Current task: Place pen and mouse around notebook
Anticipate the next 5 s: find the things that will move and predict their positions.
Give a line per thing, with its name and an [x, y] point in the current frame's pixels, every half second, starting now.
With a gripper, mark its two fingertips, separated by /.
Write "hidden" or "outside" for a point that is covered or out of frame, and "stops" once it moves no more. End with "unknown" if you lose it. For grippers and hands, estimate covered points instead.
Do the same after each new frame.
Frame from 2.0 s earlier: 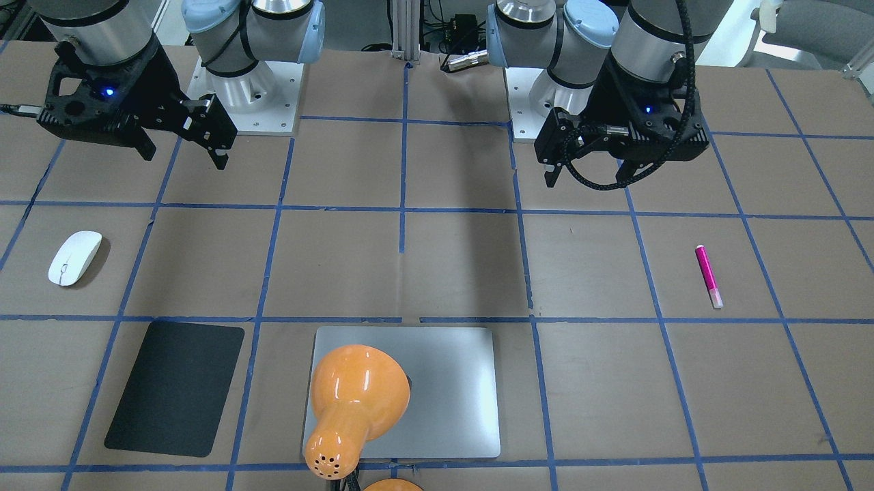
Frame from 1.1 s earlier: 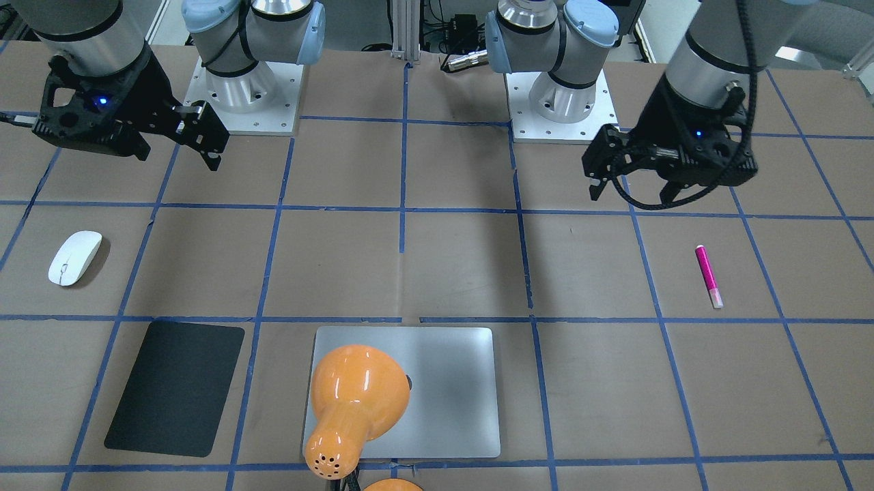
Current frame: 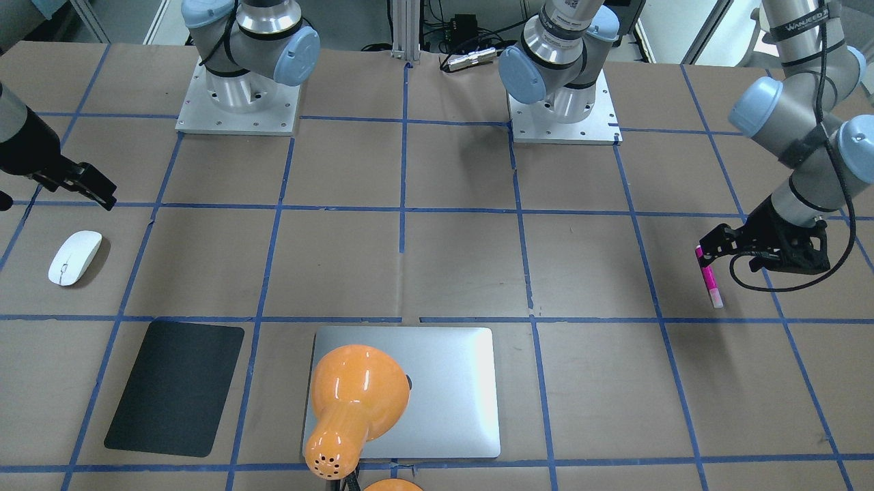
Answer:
pink pen: [709, 276] [710, 276] [711, 276] [713, 276] [695, 257] [643, 242] [556, 231] [490, 231] [446, 244] [402, 257] [400, 258]
robot's left gripper: [749, 268]/[703, 264] [735, 284]/[694, 281] [727, 282]/[697, 281] [714, 282]/[706, 282] [704, 265]/[696, 266] [659, 241]/[652, 244] [569, 228]/[563, 233] [468, 226]/[464, 233] [413, 245]/[411, 252] [407, 256]/[406, 263] [408, 247]/[400, 273]
robot's right gripper: [111, 206]/[60, 188] [96, 205]/[49, 189] [86, 220]/[42, 204] [78, 245]/[37, 227] [80, 254]/[39, 237] [84, 267]/[42, 251] [95, 267]/[51, 253] [95, 266]/[51, 254] [97, 265]/[53, 254] [100, 261]/[60, 251] [95, 258]/[61, 249]

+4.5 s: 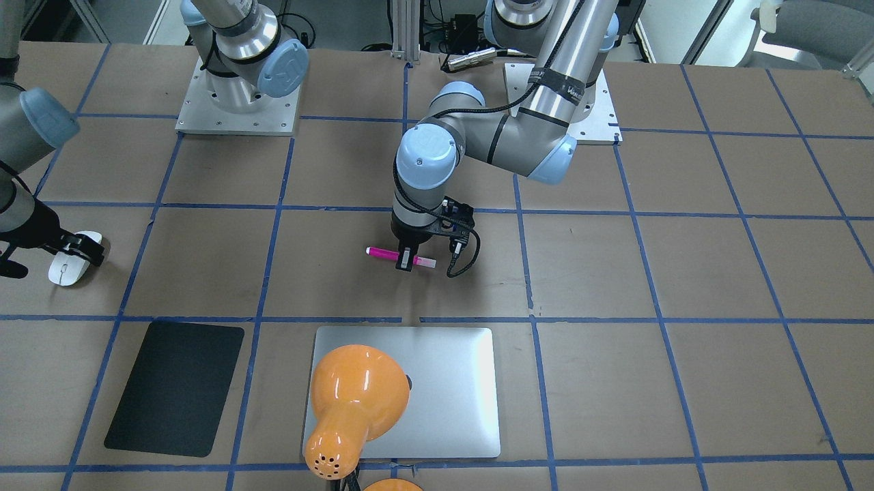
white computer mouse: [75, 258] [69, 258] [63, 258] [56, 267] [63, 293] [103, 333] [143, 374] [165, 395] [169, 396] stops
robot's left gripper: [407, 256]/[406, 264] [408, 247]/[400, 274] [428, 236]/[396, 267] [495, 209]/[444, 223] [551, 195]/[492, 193] [576, 181]/[515, 179] stops
robot's right gripper: [100, 261]/[60, 251] [95, 258]/[61, 249] [88, 257]/[59, 250] [78, 261]/[48, 253] [86, 291]/[51, 284] [130, 338]/[94, 333] [175, 381]/[139, 376] [191, 390]/[156, 385] [195, 390]/[153, 384] [199, 373]/[142, 366] [194, 275]/[131, 268]

